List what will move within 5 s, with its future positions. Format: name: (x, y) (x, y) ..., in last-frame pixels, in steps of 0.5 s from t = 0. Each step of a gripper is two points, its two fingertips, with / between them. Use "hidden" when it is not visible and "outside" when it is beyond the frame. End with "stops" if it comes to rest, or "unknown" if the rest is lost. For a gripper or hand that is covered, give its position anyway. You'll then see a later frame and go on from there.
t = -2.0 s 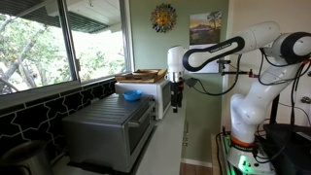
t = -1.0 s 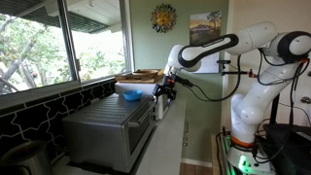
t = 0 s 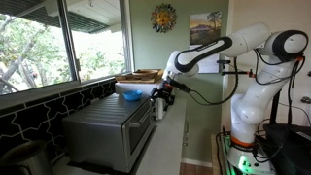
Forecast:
toaster oven door: (141, 127) (145, 129) (149, 132) (153, 137) (157, 145) (157, 147) stops
gripper: (165, 111)/(153, 107) (170, 114)/(157, 112) (178, 118)/(166, 116) (188, 120)/(175, 121) (192, 120)/(180, 122) (186, 112)/(175, 113) (175, 97)/(164, 96) (173, 96)/(162, 95) (154, 91)/(143, 86) (145, 96)/(137, 92) (142, 94)/(139, 93)

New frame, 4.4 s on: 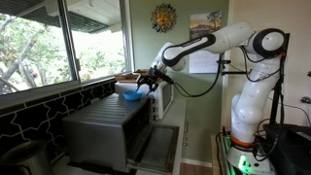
blue bowl: (133, 95) (133, 95) (134, 91) (136, 87) (138, 88) (136, 87) (134, 83) (134, 83) (134, 80) (135, 85) (133, 89)
gripper: (146, 95)/(137, 91) (142, 94)/(139, 93) (141, 91)/(140, 91) (144, 82)/(143, 82) (144, 84)/(144, 84) (139, 81)/(139, 82) (136, 75)/(136, 76) (136, 76)/(136, 76) (135, 72)/(135, 73) (136, 72)/(136, 73) (133, 80)/(133, 81)

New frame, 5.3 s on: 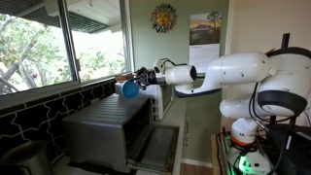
blue bowl: (130, 89) (129, 91) (129, 92) (128, 93) (128, 94) (128, 94) (129, 93) (129, 93) (129, 94) (127, 99) (125, 102)
gripper: (131, 81)/(131, 81) (130, 82)/(130, 83) (131, 84)/(131, 85) (130, 84)/(130, 85) (129, 85)/(129, 86) (129, 85)/(129, 89) (130, 84)/(130, 87) (131, 85)/(132, 93) (131, 85)/(134, 94) (133, 91)/(138, 100) (136, 88)/(143, 101)

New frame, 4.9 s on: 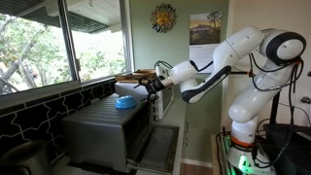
blue bowl: (125, 102) (125, 102) (125, 102) (125, 102) (125, 102) (125, 102) (125, 102) (125, 102) (128, 102) (130, 101) (134, 100)
gripper: (135, 89)/(141, 101) (137, 85)/(143, 97) (138, 79)/(141, 89) (139, 76)/(138, 84) (140, 78)/(138, 84) (142, 85)/(137, 90) (138, 91)/(128, 93) (139, 93)/(130, 95) (141, 90)/(132, 93) (142, 92)/(133, 95) (146, 90)/(139, 94)

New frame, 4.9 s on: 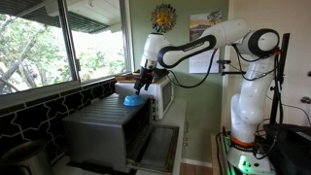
blue bowl: (133, 101) (138, 99) (139, 98) stops
gripper: (146, 90)/(138, 94) (149, 88)/(142, 93) (150, 87)/(143, 92) (153, 88)/(144, 89) (157, 96)/(148, 91) (156, 102)/(147, 95) (151, 102)/(143, 91) (148, 103)/(141, 91) (146, 104)/(141, 95) (148, 104)/(142, 94) (148, 101)/(143, 94)

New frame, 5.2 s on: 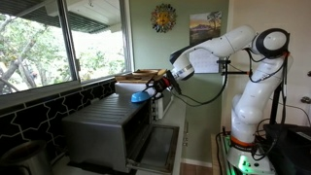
blue bowl: (141, 97) (143, 92) (143, 87) (156, 99) (160, 105) (158, 110) (153, 117) (148, 120) (144, 120) (142, 120) (140, 121)
gripper: (147, 100)/(143, 93) (143, 88)/(142, 86) (142, 83)/(142, 82) (155, 93)/(155, 92) (160, 98)/(160, 97) (159, 104)/(159, 103) (152, 111)/(152, 110) (149, 114)/(149, 113) (145, 113)/(145, 112) (143, 115)/(143, 113) (142, 120)/(142, 110)

